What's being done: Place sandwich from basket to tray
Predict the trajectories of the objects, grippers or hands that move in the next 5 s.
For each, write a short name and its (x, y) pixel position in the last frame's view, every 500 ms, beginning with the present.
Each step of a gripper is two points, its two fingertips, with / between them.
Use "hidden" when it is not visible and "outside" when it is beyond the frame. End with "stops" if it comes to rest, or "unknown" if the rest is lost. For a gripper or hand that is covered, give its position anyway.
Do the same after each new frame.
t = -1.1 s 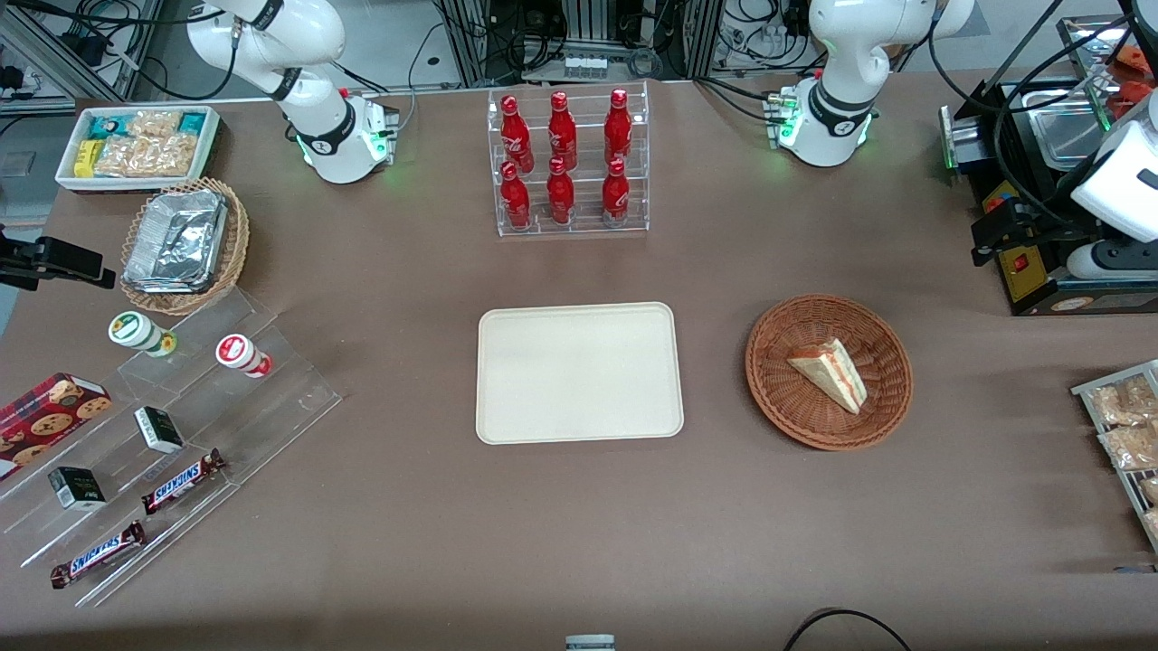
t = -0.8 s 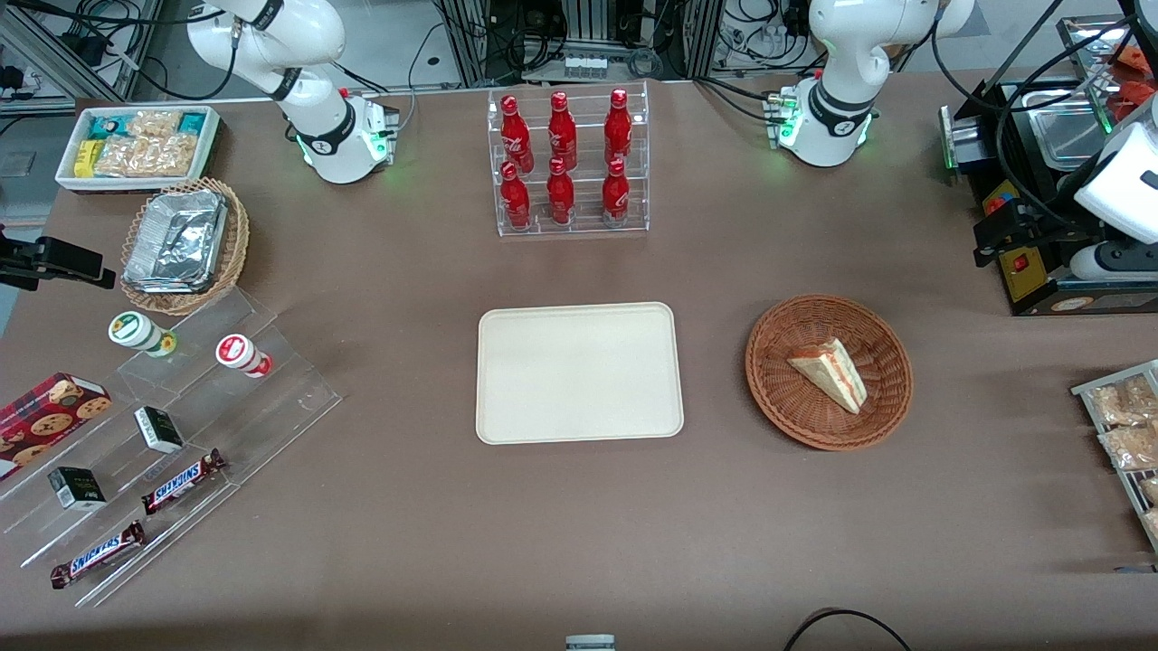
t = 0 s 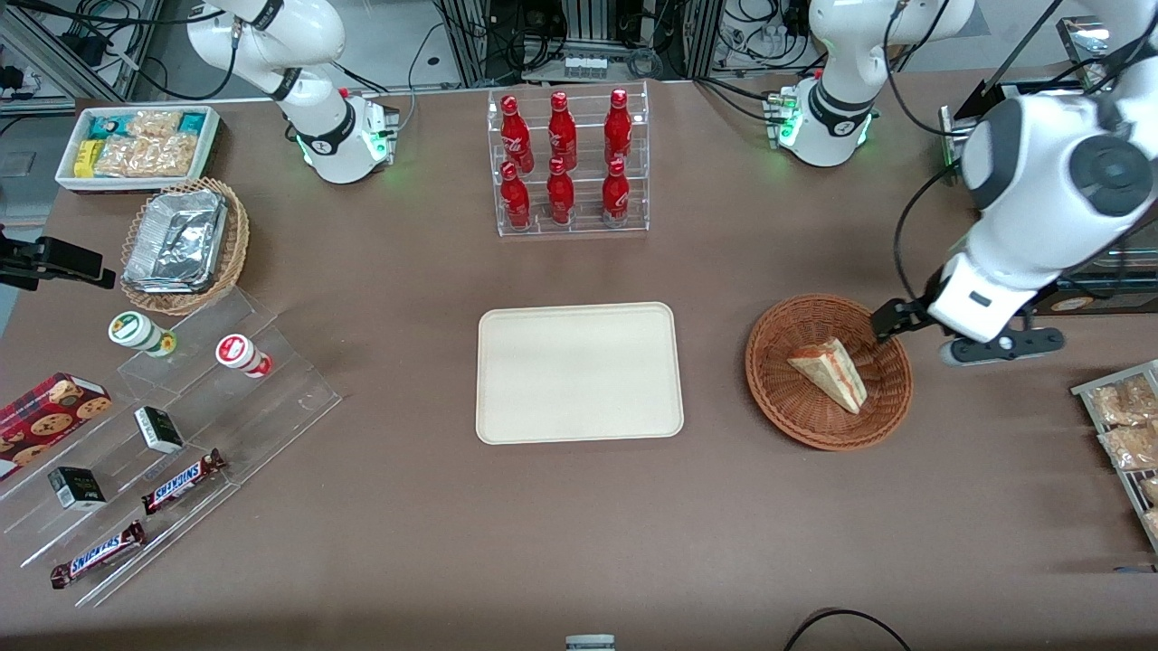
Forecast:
triangular sandwich: (829, 373) (829, 373) (829, 373) (829, 373) (829, 373) (829, 374) (819, 369) (748, 367) (642, 372) (589, 369) (580, 358)
gripper: (884, 337)/(944, 329) (849, 351)/(895, 327) (838, 368)/(872, 337) (821, 373)/(853, 342) (803, 370)/(836, 341) (812, 364)/(824, 353) (821, 355)/(829, 349) (730, 334)/(739, 331) (608, 348)/(616, 347) (576, 340)/(584, 340) (576, 333)/(584, 333)

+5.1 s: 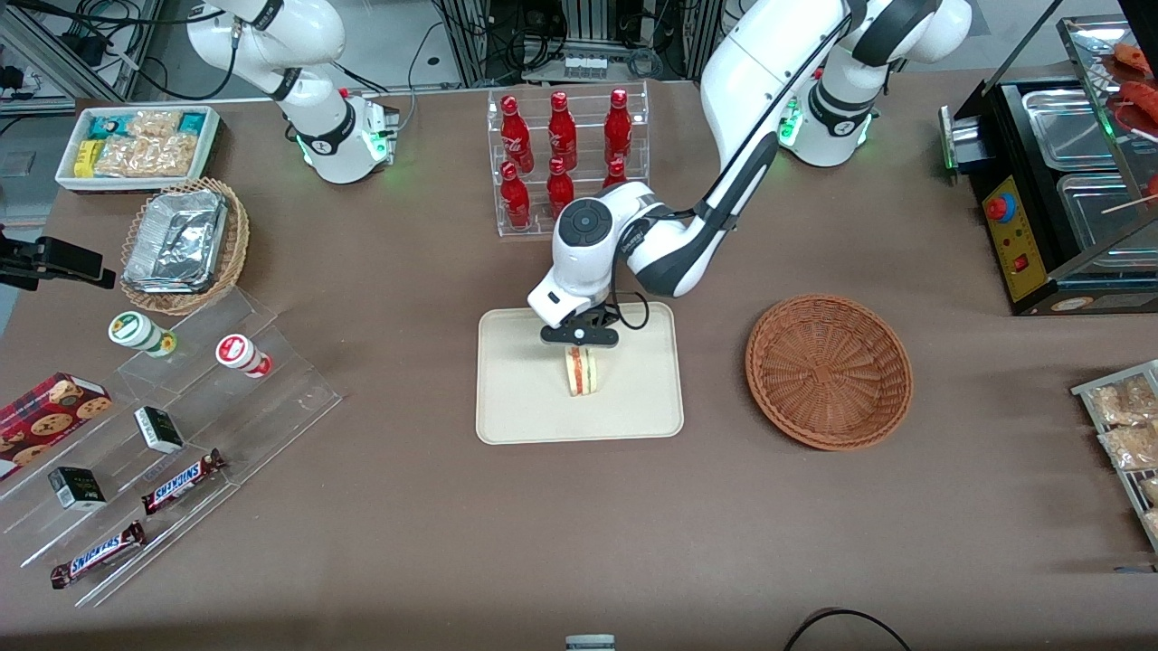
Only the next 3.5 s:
gripper: (575, 332)/(584, 332) (559, 332)/(600, 334) (605, 337)/(663, 330) (738, 341)/(802, 326) (866, 294)/(938, 289) (934, 259)/(1008, 260) (945, 263)/(1020, 264) (950, 267)/(1027, 268)

